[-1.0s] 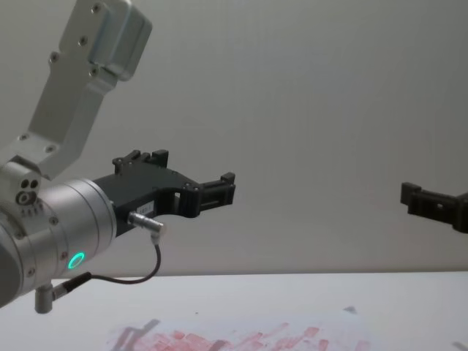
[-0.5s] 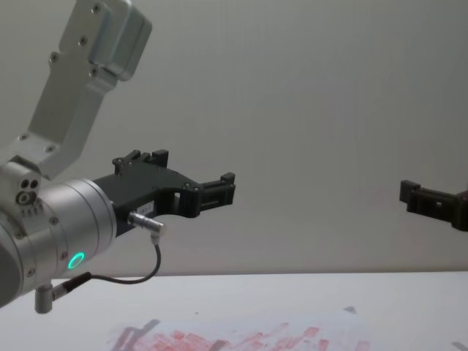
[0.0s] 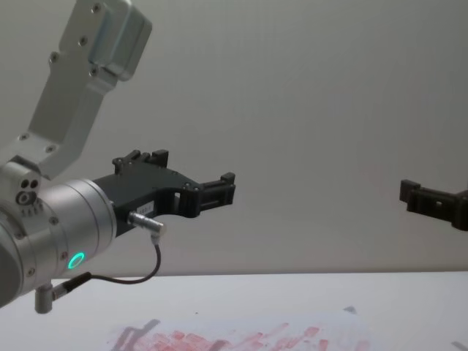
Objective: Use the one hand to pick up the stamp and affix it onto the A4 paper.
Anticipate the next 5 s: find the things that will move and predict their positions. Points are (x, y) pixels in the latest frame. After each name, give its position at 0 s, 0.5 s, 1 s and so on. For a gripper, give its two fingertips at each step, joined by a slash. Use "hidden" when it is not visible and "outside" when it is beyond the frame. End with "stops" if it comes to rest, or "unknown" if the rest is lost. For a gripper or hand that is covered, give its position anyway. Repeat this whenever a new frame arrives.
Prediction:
right gripper: (406, 189)/(467, 170) (424, 196)/(467, 176) (443, 203)/(467, 183) outside outside outside outside outside outside outside (427, 279)/(446, 275)

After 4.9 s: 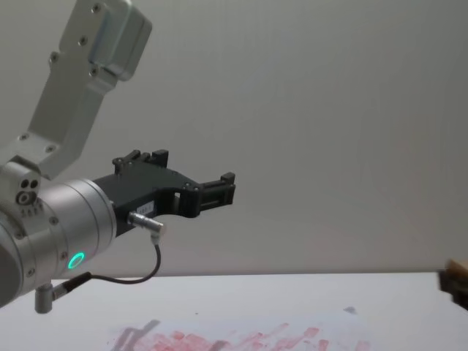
wooden stamp: (461, 278) (381, 273) (348, 325) (340, 346) (339, 349) (340, 290) (396, 224) hidden hidden hidden hidden
right gripper: (444, 280)/(462, 276) (358, 275)/(380, 270) (328, 332)/(352, 324) (322, 349)/(346, 348) (322, 350)/(346, 350) (321, 291)/(343, 287) (373, 228)/(394, 223) outside outside outside outside

